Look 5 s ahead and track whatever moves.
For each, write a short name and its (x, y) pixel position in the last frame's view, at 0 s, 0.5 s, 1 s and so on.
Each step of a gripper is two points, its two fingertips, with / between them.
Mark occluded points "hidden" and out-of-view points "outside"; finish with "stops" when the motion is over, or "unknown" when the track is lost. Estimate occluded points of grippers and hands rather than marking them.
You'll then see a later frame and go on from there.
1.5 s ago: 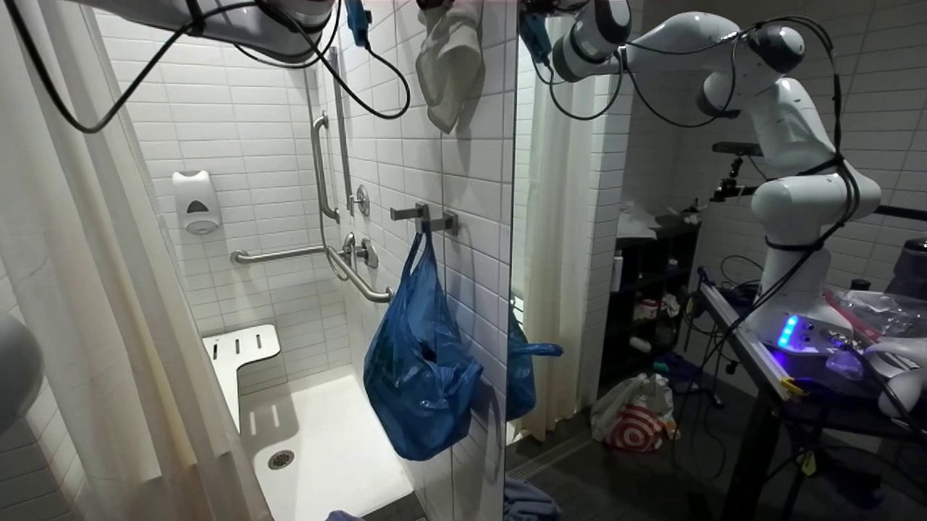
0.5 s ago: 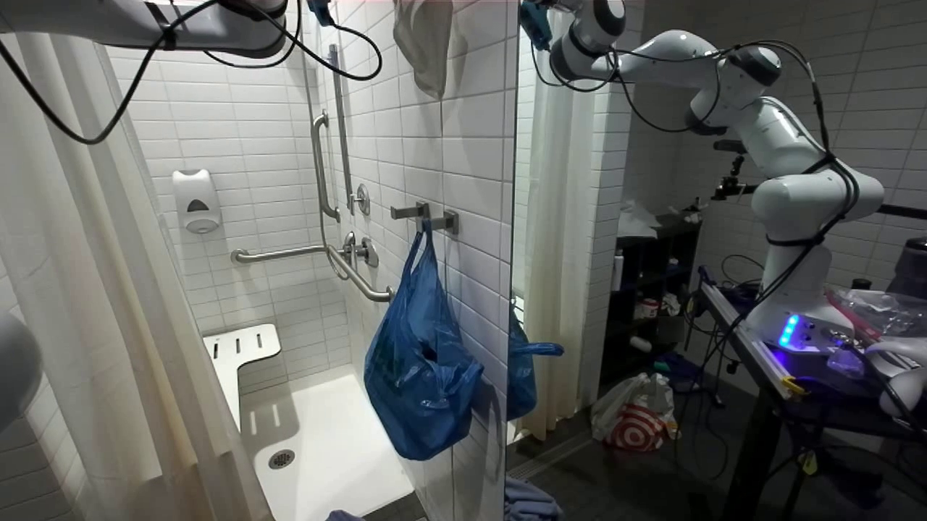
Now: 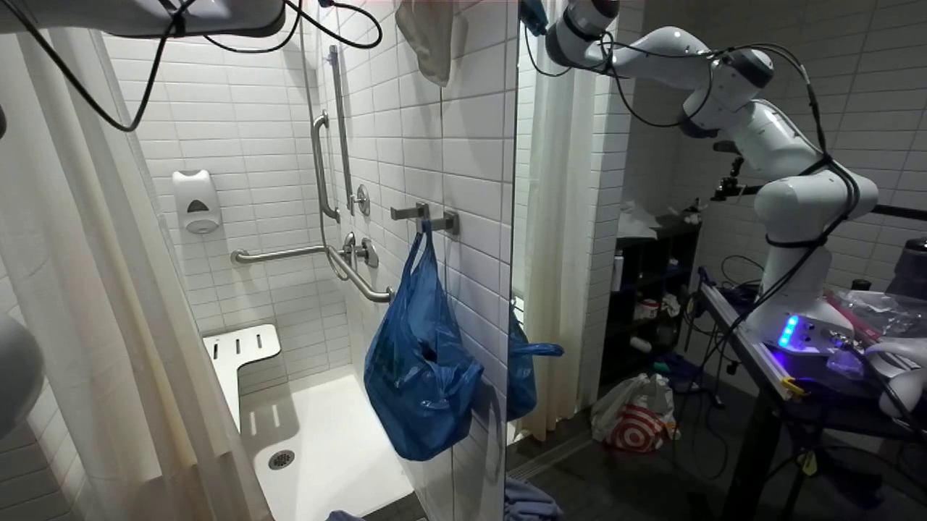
white cloth: (427, 14) (430, 14) (433, 14) (436, 15) (431, 25) (426, 43) (422, 63) (417, 83) (414, 112) (413, 136) (414, 152)
gripper: outside outside outside outside outside outside (426, 19)/(425, 18) (424, 43)/(422, 42) (421, 73)/(420, 72) (420, 98)/(419, 97) (419, 113)/(418, 112)

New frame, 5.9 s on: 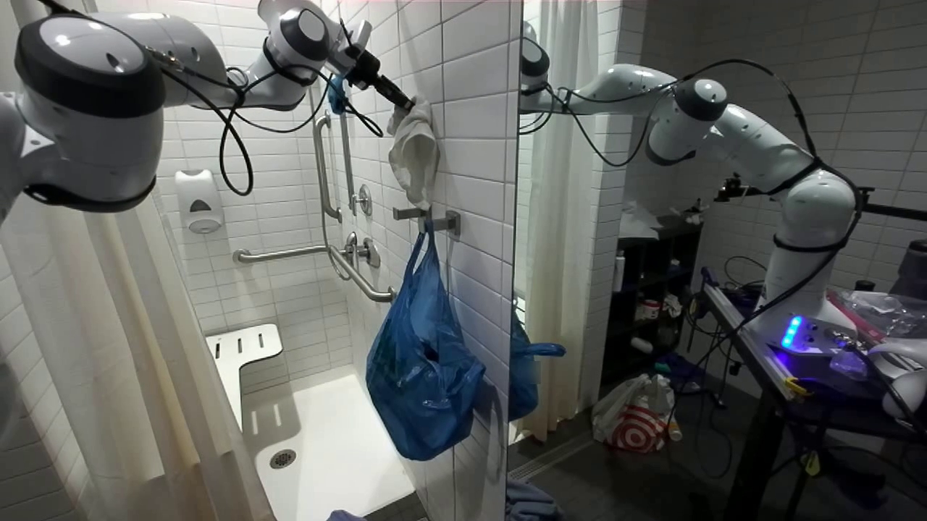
white cloth: (413, 151) (407, 145) (402, 140) (395, 136) (383, 146) (374, 155) (374, 164) (386, 171) (392, 167) (398, 157) (398, 155)
gripper: (417, 111)/(416, 110) (409, 100)/(407, 99) (403, 95)/(401, 94) (384, 101)/(382, 101) (356, 118)/(354, 118) (345, 123)/(342, 123) (365, 122)/(363, 121) (376, 131)/(374, 131) (383, 132)/(381, 131) (388, 115)/(386, 114) (386, 114)/(384, 113)

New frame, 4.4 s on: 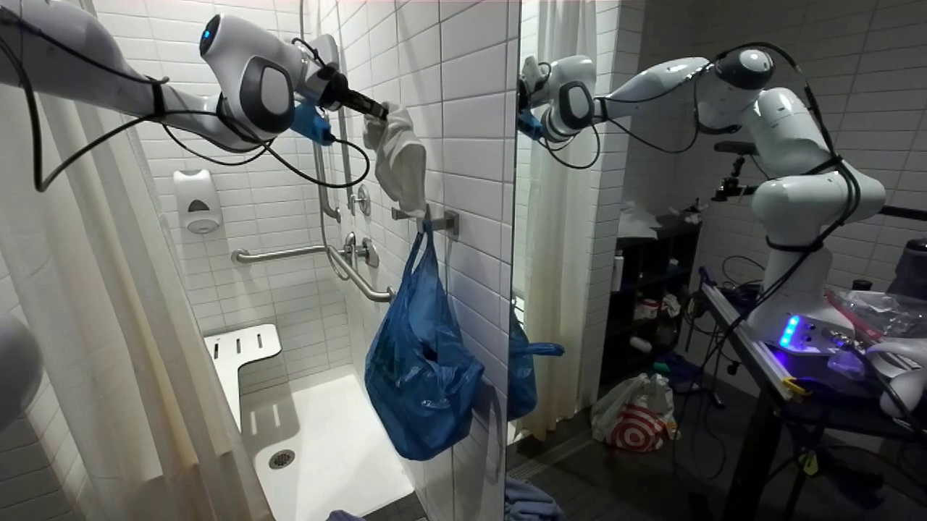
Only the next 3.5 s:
white cloth: (398, 158) (398, 155) (399, 153) (402, 151) (398, 169) (387, 294) (376, 420) (368, 504)

